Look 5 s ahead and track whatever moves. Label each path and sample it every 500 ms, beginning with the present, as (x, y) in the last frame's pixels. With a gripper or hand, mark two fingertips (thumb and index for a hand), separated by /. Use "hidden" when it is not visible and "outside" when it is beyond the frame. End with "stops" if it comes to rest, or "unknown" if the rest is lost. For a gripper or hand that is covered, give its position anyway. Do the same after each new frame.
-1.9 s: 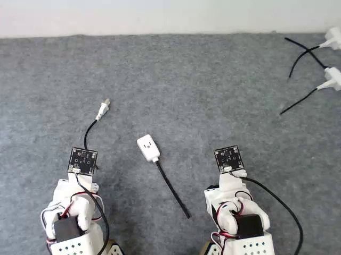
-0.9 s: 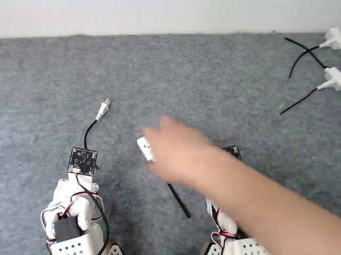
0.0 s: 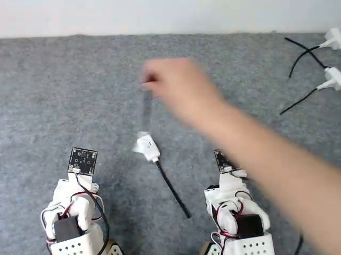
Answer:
white plug with black cord: (145, 122) (168, 126) (192, 130) (206, 132) (205, 136) (202, 154) stops
white socket with black cord: (157, 162) (145, 168) (133, 173) (123, 166) (119, 150) stops
hand on the right: (142, 87)/(144, 79) (131, 124)/(130, 115) (119, 161)/(116, 151) (129, 154)/(123, 144) (194, 118)/(189, 109) (204, 156)/(199, 148) (256, 142)/(248, 130) outside outside outside outside

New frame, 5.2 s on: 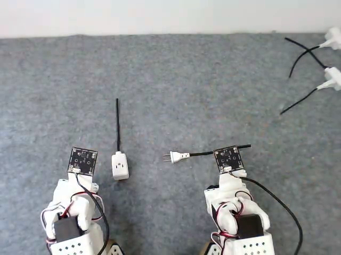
left gripper: (83, 177)/(88, 178) (83, 177)/(88, 178) (85, 177)/(90, 178) (95, 176)/(99, 178) (94, 175)/(99, 177) (94, 175)/(98, 177) (94, 174)/(101, 178) (93, 174)/(107, 180) stops
right gripper: (220, 177)/(224, 176) (220, 177)/(224, 176) (216, 179)/(221, 178) (204, 185)/(209, 182) (203, 183)/(208, 181) (212, 175)/(217, 174) (230, 162)/(236, 161) (230, 163)/(238, 161) (230, 163)/(242, 161) (230, 163)/(251, 160) (230, 163)/(259, 159)

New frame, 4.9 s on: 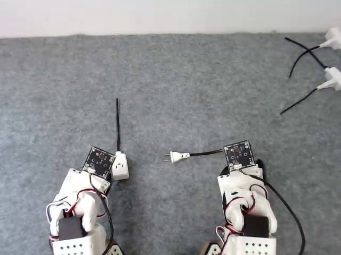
left gripper: (92, 173)/(108, 180) (92, 169)/(116, 178) (91, 167)/(119, 178) (77, 150)/(113, 166) (71, 146)/(110, 163) (74, 140)/(114, 142) (69, 138)/(112, 136) (62, 140)/(104, 137) (53, 141)/(94, 137) (50, 142)/(90, 137) (50, 143)/(90, 139)
right gripper: (230, 163)/(259, 159) (230, 163)/(260, 158) (229, 166)/(259, 163) (232, 163)/(274, 158) (239, 156)/(282, 143) (233, 163)/(271, 140) (207, 161)/(237, 129) (191, 178)/(200, 144) (187, 179)/(184, 147) (185, 170)/(181, 145) (184, 164)/(181, 146)

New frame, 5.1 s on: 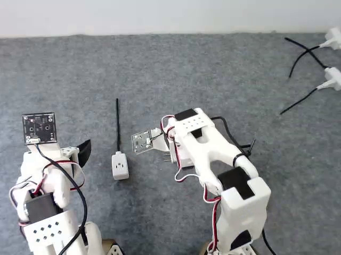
white plug with black cord: (201, 154) (202, 156) (203, 158) (205, 161) (207, 163) (204, 162) hidden hidden hidden hidden (189, 204)
left gripper: (51, 143)/(91, 139) (51, 143)/(90, 139) (51, 143)/(90, 139) (51, 144)/(90, 140) (54, 143)/(94, 140) (66, 138)/(106, 143) (86, 128)/(124, 147) (105, 119)/(142, 152) (115, 114)/(150, 152) (118, 121)/(150, 156) (118, 131)/(149, 161)
right gripper: (184, 164)/(181, 146) (184, 165)/(182, 151) (185, 166)/(183, 156) (187, 167)/(185, 159) (187, 167)/(186, 160) (183, 165)/(182, 158) (180, 164)/(180, 156) (177, 162)/(178, 155) (175, 159)/(177, 151) (174, 157)/(179, 145) (174, 158)/(181, 141)

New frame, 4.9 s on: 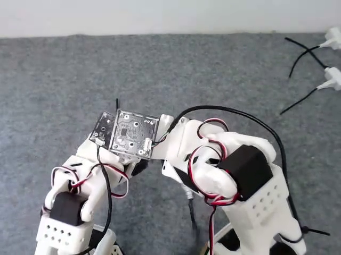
white plug with black cord: (190, 204) (182, 205) (182, 205) (182, 205) (182, 205) (182, 205) (182, 205) (182, 205) (183, 205) (177, 203) (166, 189)
left gripper: (119, 131)/(150, 164) (110, 128)/(144, 152) (35, 129)/(76, 118) (17, 139)/(54, 121) (13, 142)/(49, 123) (16, 142)/(53, 123) (18, 142)/(54, 124) (18, 142)/(54, 125) (18, 142)/(54, 125) (18, 142)/(54, 125) (24, 139)/(61, 124)
right gripper: (174, 158)/(181, 141) (175, 158)/(182, 140) (175, 167)/(182, 145) (184, 187)/(181, 165) (188, 196)/(177, 177) (189, 197)/(173, 183) (190, 194)/(168, 187) (189, 193)/(170, 186) (189, 192)/(175, 186) (188, 191)/(180, 187) (181, 180)/(174, 174)

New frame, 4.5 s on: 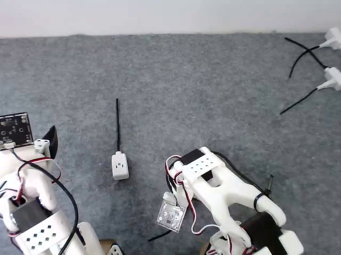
white plug with black cord: (177, 203) (166, 189) (156, 175) (145, 160) (147, 96) (148, 62) (150, 29) (129, 39) (108, 50) (97, 53) (92, 52)
left gripper: (18, 142)/(54, 125) (24, 139)/(61, 124) (29, 136)/(68, 122) (35, 133)/(75, 121) (46, 126)/(90, 117) (92, 108)/(135, 124) (137, 90)/(180, 130) (139, 93)/(175, 131) (140, 95)/(171, 131) (137, 97)/(165, 131) (132, 98)/(159, 129)
right gripper: (188, 191)/(180, 187) (181, 180)/(174, 174) (174, 169)/(168, 160) (166, 158)/(163, 147) (154, 103)/(159, 92) (147, 71)/(155, 59) (140, 40)/(151, 27) (123, 52)/(132, 39) (106, 64)/(114, 50) (97, 68)/(105, 54) (94, 67)/(102, 53)

